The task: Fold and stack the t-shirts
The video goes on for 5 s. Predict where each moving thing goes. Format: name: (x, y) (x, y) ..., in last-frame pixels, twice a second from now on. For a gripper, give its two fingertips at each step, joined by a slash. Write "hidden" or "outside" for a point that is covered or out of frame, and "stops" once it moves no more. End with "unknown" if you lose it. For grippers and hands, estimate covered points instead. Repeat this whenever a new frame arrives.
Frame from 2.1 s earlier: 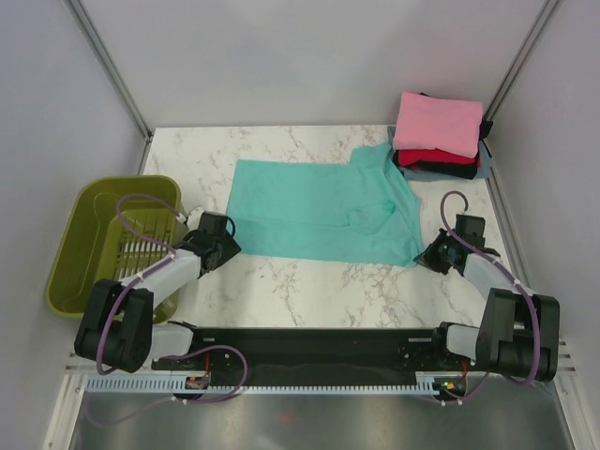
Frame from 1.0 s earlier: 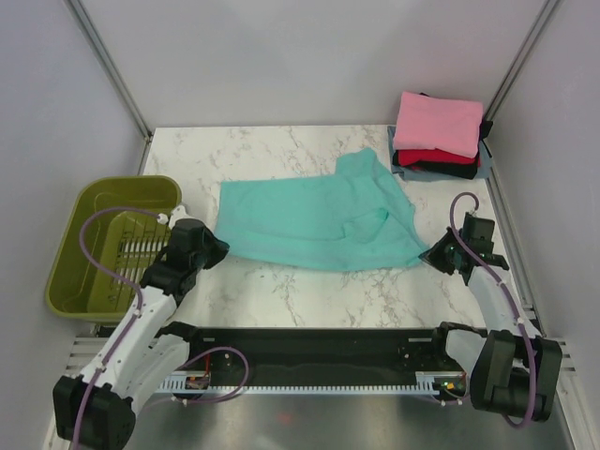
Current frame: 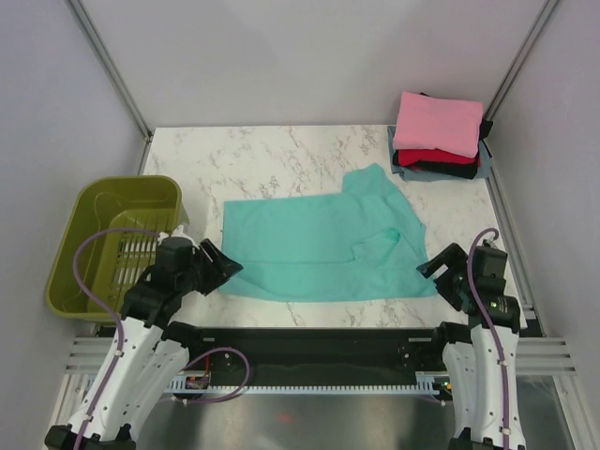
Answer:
robot's left gripper: (228, 276)/(240, 266) (232, 257)/(244, 251) (228, 250)/(241, 246) (229, 252)/(241, 248) (223, 228)/(239, 223) (220, 204)/(233, 199) (222, 201)/(231, 198) (223, 202)/(231, 198) (229, 202)/(229, 202) (230, 205)/(230, 205) (221, 215)/(221, 215)
robot's right gripper: (418, 267)/(437, 289) (407, 210)/(430, 225) (364, 156)/(388, 159) (368, 168)/(382, 169) (374, 170)/(374, 170) (377, 179)/(377, 179) (375, 191)/(375, 191) (375, 191)/(375, 191) (375, 191)/(375, 191) (380, 188)/(380, 188) (392, 201)/(392, 201)

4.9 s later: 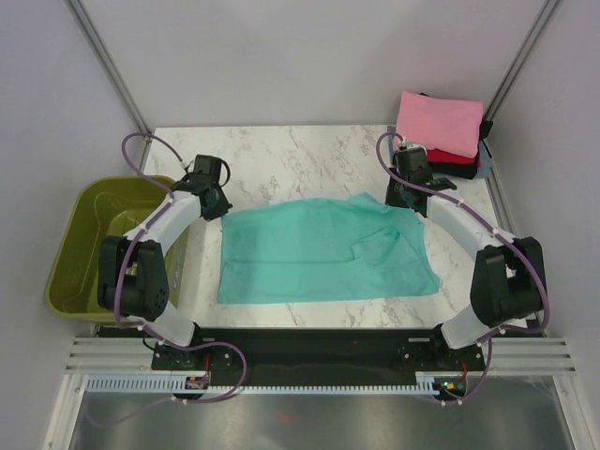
teal t-shirt: (328, 250) (328, 259) (328, 262) (328, 262) (328, 262) (328, 262) (326, 261) (309, 249) (308, 229) (310, 223) (312, 226)
robot's left gripper: (221, 213)/(221, 213) (216, 228)/(216, 228) (217, 243)/(217, 243) (215, 253)/(224, 249) (220, 240)/(229, 237) (227, 242)/(235, 239) (256, 241)/(263, 240) (258, 256)/(264, 256) (283, 275)/(288, 275) (304, 280)/(309, 279) (303, 272)/(308, 272)
robot's right gripper: (391, 199)/(391, 199) (402, 217)/(402, 217) (403, 238)/(410, 240) (392, 242)/(412, 251) (361, 247)/(374, 249) (366, 271)/(381, 275) (378, 246)/(395, 252) (347, 213)/(364, 217) (302, 166)/(320, 169) (288, 159)/(306, 162) (316, 165)/(338, 166)

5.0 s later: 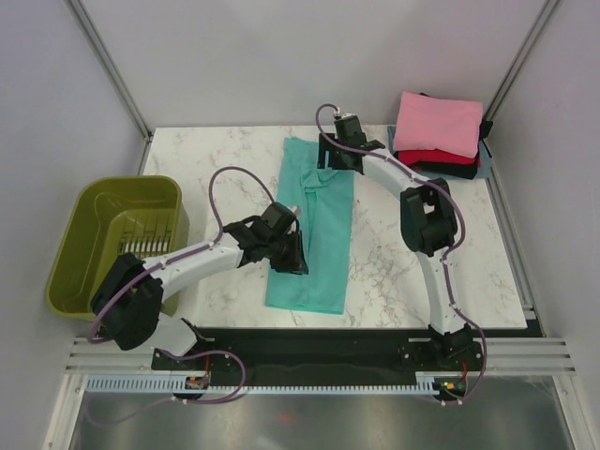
teal t-shirt: (312, 226) (312, 226) (312, 226) (312, 226) (312, 226) (312, 226) (313, 227) (316, 224) (317, 206) (317, 198) (317, 196)
robot's left gripper: (302, 272)/(307, 271) (271, 271)/(281, 270) (254, 301)/(267, 298) (259, 299)/(271, 296) (259, 296)/(273, 292) (267, 303)/(275, 300) (270, 303)/(270, 303) (274, 297)/(274, 297) (287, 243)/(287, 243) (280, 204)/(280, 204) (285, 192)/(285, 192)
robot's right gripper: (319, 165)/(341, 165) (341, 196)/(367, 197) (330, 306)/(353, 307) (321, 306)/(340, 308) (322, 305)/(339, 308) (329, 308)/(341, 310) (342, 312)/(342, 312) (353, 314)/(353, 314) (352, 243)/(352, 243) (353, 205)/(353, 205) (353, 196)/(353, 196)

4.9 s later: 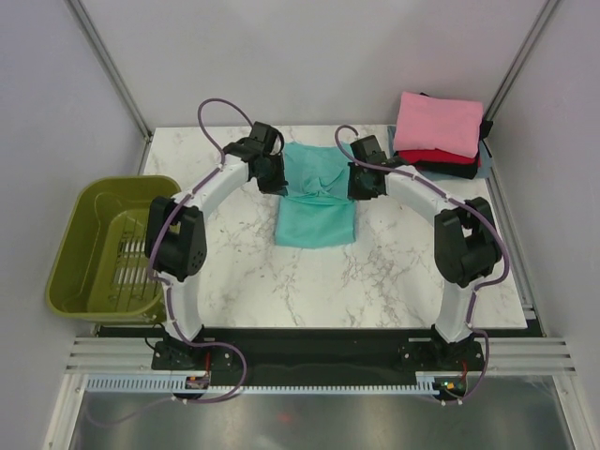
teal t-shirt: (317, 196) (317, 194) (317, 194) (317, 194) (317, 194) (317, 194) (317, 194) (317, 194) (316, 202) (320, 225) (327, 237)
robot's left gripper: (286, 193)/(286, 193) (286, 184)/(286, 184) (271, 156)/(283, 153) (259, 223)/(269, 221) (256, 235)/(265, 233) (260, 244)/(269, 240) (275, 243)/(284, 239) (276, 239)/(284, 236) (283, 240)/(283, 240) (275, 259)/(275, 259) (279, 240)/(279, 240)
robot's right gripper: (352, 198)/(352, 198) (350, 187)/(350, 187) (346, 153)/(368, 155) (344, 234)/(363, 239) (339, 233)/(351, 235) (346, 236)/(346, 236) (345, 236)/(345, 236) (345, 236)/(345, 236) (346, 238)/(346, 238) (358, 262)/(358, 262) (363, 243)/(363, 243)

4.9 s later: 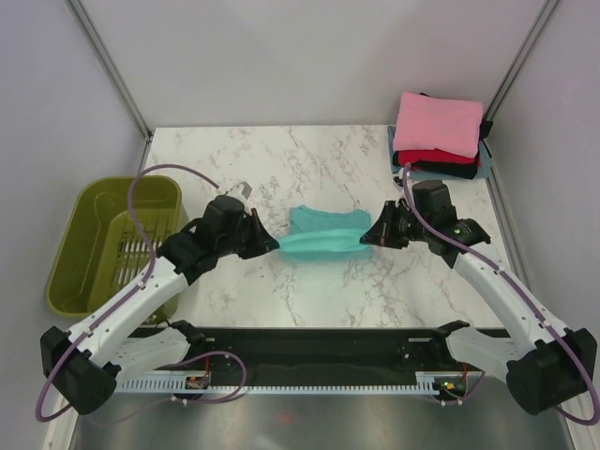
teal t-shirt: (326, 236) (328, 236) (330, 231) (331, 228) (331, 228) (330, 229) (323, 233) (322, 232) (322, 228) stops
robot's left gripper: (277, 244)/(277, 244) (288, 217)/(288, 217) (301, 193)/(301, 193) (301, 195)/(302, 195) (277, 170)/(294, 166) (305, 232)/(318, 232) (287, 248)/(300, 248) (302, 215)/(315, 214) (279, 211)/(290, 209) (283, 193)/(299, 191) (267, 208)/(284, 207)
robot's right gripper: (362, 240)/(362, 240) (366, 236)/(366, 236) (369, 220)/(369, 220) (362, 216)/(374, 220) (364, 168)/(382, 174) (339, 245)/(349, 248) (340, 241)/(355, 244) (328, 212)/(341, 215) (331, 184)/(345, 190) (345, 209)/(366, 213) (338, 200)/(356, 203)

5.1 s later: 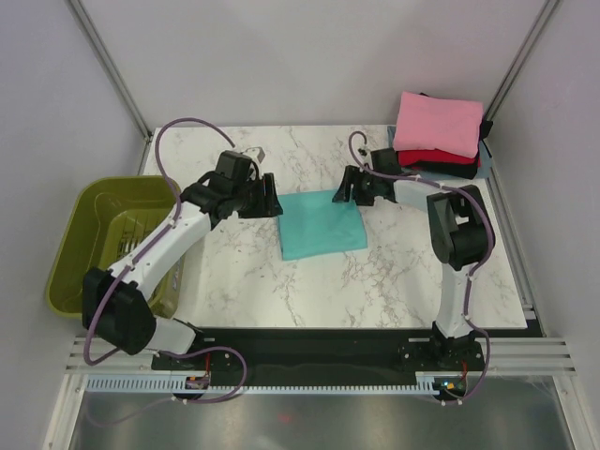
teal t-shirt: (322, 224) (320, 231) (343, 203) (380, 155) (400, 122) (414, 110) (429, 116) (435, 120) stops
robot's left gripper: (265, 212)/(281, 211) (249, 235)/(266, 236) (230, 247)/(247, 248) stops
robot's right gripper: (334, 201)/(349, 204) (335, 214)/(335, 214) (355, 178)/(355, 178) (385, 128)/(385, 128) (409, 95)/(409, 95) (428, 81)/(428, 81) (441, 92)/(441, 92) (461, 93)/(461, 93) (463, 101)/(463, 101) (456, 102)/(482, 108) (529, 37)/(562, 54)

